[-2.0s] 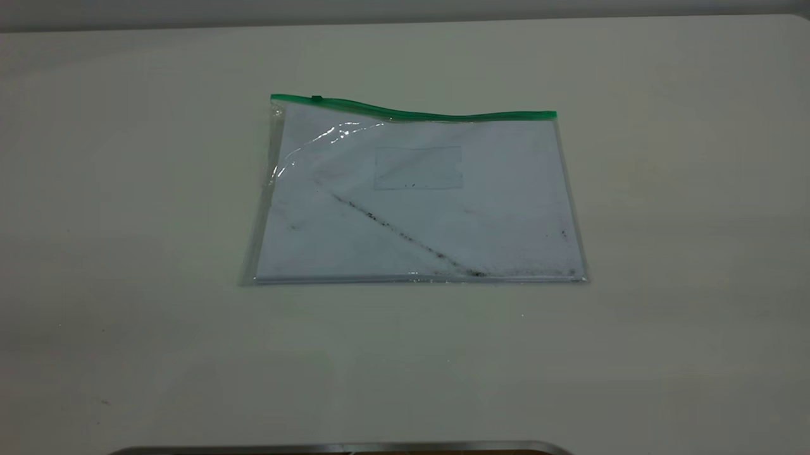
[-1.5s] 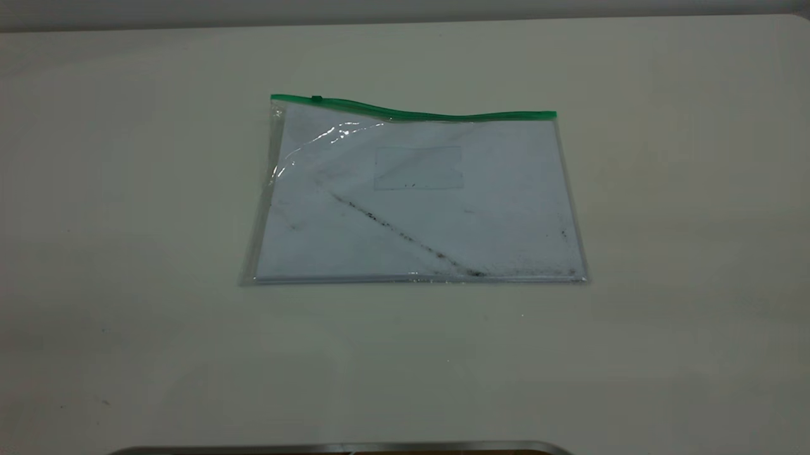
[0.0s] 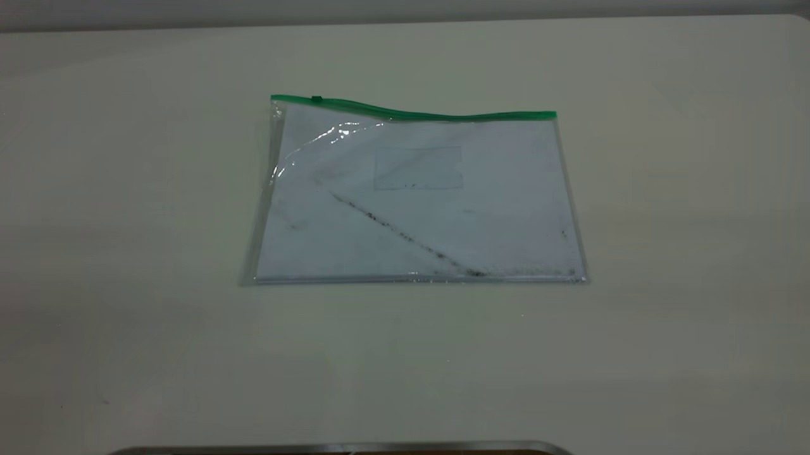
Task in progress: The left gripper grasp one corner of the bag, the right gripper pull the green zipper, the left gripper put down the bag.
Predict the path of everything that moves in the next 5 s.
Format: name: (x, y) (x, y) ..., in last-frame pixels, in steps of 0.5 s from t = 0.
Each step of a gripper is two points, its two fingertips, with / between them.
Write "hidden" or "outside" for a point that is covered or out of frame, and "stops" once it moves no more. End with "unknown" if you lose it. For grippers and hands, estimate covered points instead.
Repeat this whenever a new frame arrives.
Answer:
clear document bag with green zipper: (419, 197) (419, 197) (419, 197) (419, 197) (419, 197) (419, 197) (419, 196) (416, 192) (410, 199) (413, 185) (435, 165)
green zipper slider: (316, 99) (316, 99) (316, 99) (316, 99) (316, 99) (316, 98) (318, 93) (324, 80) (348, 71) (374, 48) (398, 21)
robot's left gripper: outside outside outside (101, 89)/(147, 85) (227, 109)/(256, 96) (269, 127)/(294, 112) (300, 140)/(320, 128) (308, 133)/(310, 133) (321, 115)/(321, 116) (340, 73)/(341, 76) (373, 47)/(373, 51)
robot's right gripper: outside outside outside outside outside outside outside outside (416, 9)/outside (374, 33)/(392, 17) (365, 14)/outside

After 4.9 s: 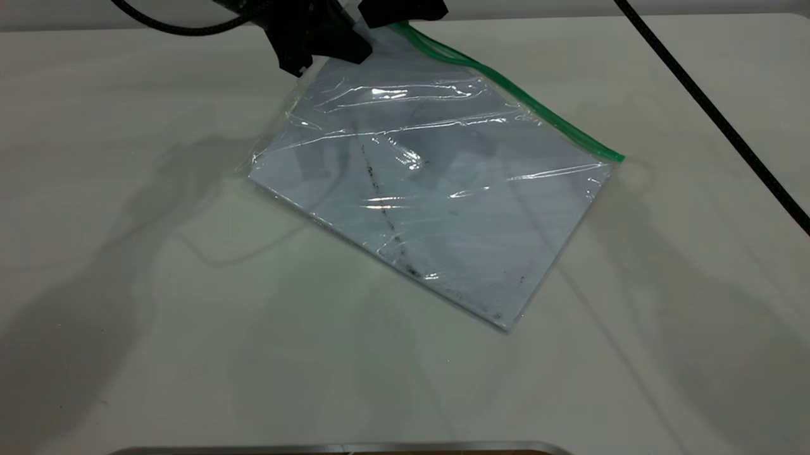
clear document bag with green zipper: (435, 166) (435, 164) (438, 161) (435, 153) (434, 151) (431, 150) (429, 149) stops
green zipper slider: (397, 21) (399, 21) (399, 18) (396, 11) stops
robot's left gripper: (371, 49)/(372, 53) (373, 47)/(373, 50) (376, 40)/(376, 44) (375, 30)/(376, 34) (374, 29)/(375, 33) (376, 27)/(377, 30) (373, 27)/(374, 30) (367, 26)/(367, 29) stops
robot's right gripper: (364, 14)/outside (368, 17)/(386, 3) (379, 12)/(382, 10) (378, 3)/(380, 1) (378, 26)/(394, 14) (392, 27)/(408, 15) (402, 25)/(409, 19) (396, 16)/(409, 9) (395, 12)/(405, 7) (391, 5)/(402, 1) (395, 3)/(397, 3)

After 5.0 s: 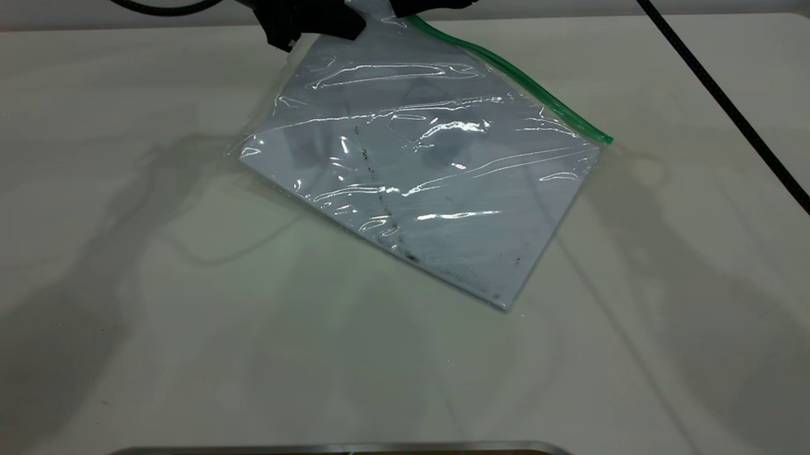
clear document bag with green zipper: (425, 147) (383, 121) (339, 89) (305, 51) (274, 15) (266, 11) (266, 16) (272, 11) (280, 4) (279, 27) (377, 171)
green zipper slider: (400, 9) hidden hidden (425, 1) (434, 39) (446, 63) (454, 81) (461, 74) (468, 62) (457, 88) (557, 167)
robot's left gripper: (366, 25)/(366, 29) outside outside outside outside outside outside outside outside outside (352, 27)/(354, 27)
robot's right gripper: (395, 3)/(397, 3) outside outside outside (434, 46)/(436, 45) (445, 65)/(447, 64) (455, 80)/(457, 79) (461, 92)/(463, 91) (459, 90)/(468, 84) outside outside

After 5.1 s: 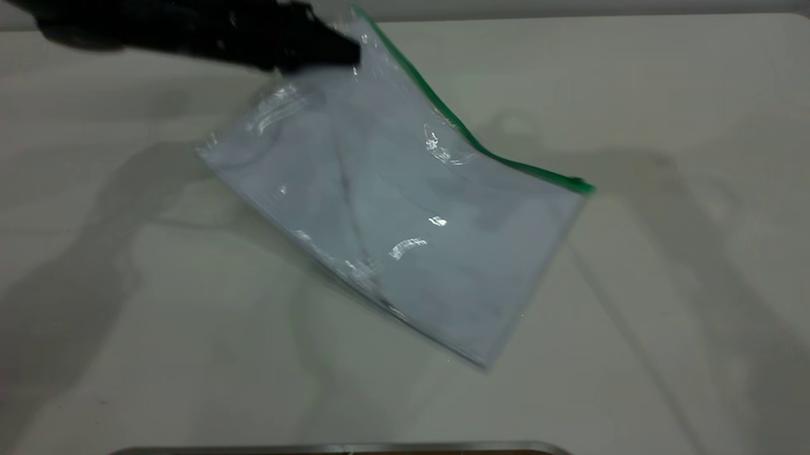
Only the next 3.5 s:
clear document bag with green zipper: (396, 198) (435, 225) (443, 231) stops
green zipper slider: (577, 182) (610, 186) (616, 187) stops
robot's left gripper: (359, 53)/(362, 52) (337, 27)/(349, 6) outside outside outside outside outside outside

